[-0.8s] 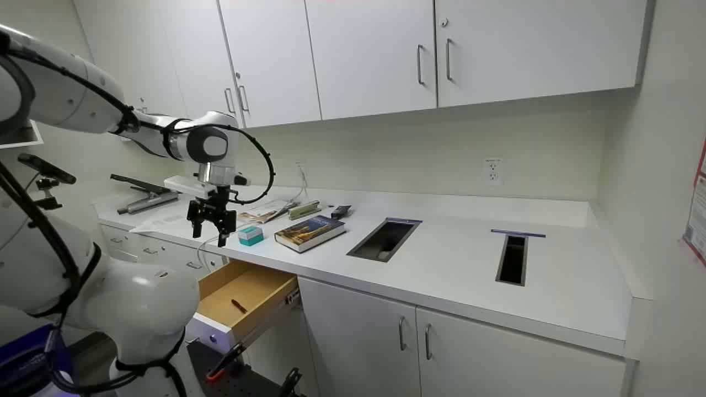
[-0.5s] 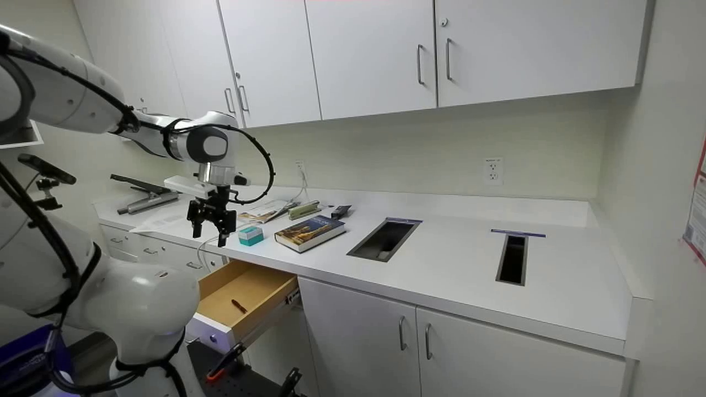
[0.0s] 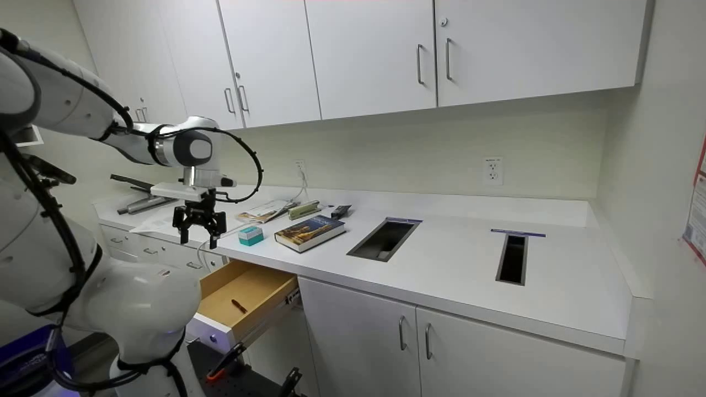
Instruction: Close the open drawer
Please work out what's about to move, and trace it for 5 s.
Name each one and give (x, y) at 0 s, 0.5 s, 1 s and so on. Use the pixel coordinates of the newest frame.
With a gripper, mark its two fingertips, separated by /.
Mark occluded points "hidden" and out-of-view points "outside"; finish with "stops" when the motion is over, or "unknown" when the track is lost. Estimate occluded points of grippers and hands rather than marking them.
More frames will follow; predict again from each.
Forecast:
dark red marker: (238, 305) (238, 305) (238, 305) (238, 305) (238, 305) (239, 305) (240, 305) (242, 304) (250, 298) (259, 291) (265, 287)
gripper: (213, 248)/(186, 244) (193, 258)/(163, 261) (192, 260)/(161, 263) (190, 266)/(159, 274) (185, 283)/(157, 294) (182, 297)/(156, 307) (176, 303)/(165, 307) (179, 301)/(172, 304) (192, 292)/(187, 295) (203, 285)/(198, 288) (231, 279)/(226, 282)

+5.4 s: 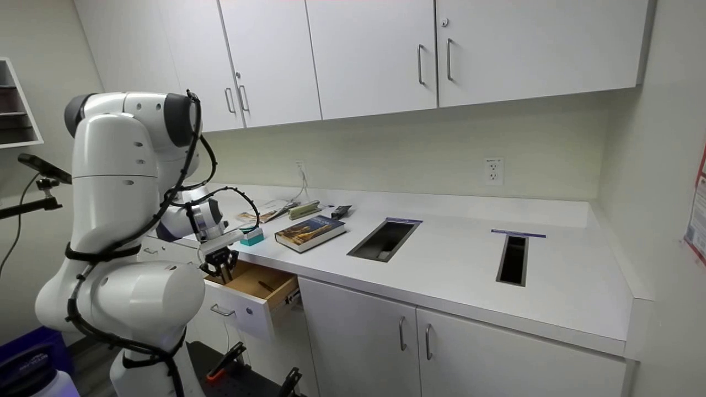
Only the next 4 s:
wooden drawer with white front: (250, 296) (250, 296) (250, 296) (250, 296) (250, 296) (253, 294) (258, 292) (263, 290) (267, 289)
gripper: (230, 280)/(225, 283) (231, 276)/(224, 280) (215, 267)/(195, 277) (195, 278)/(175, 287) (202, 296)/(196, 299) (222, 300)/(222, 300) (234, 293)/(234, 293) (244, 285)/(244, 285) (243, 282)/(243, 282)

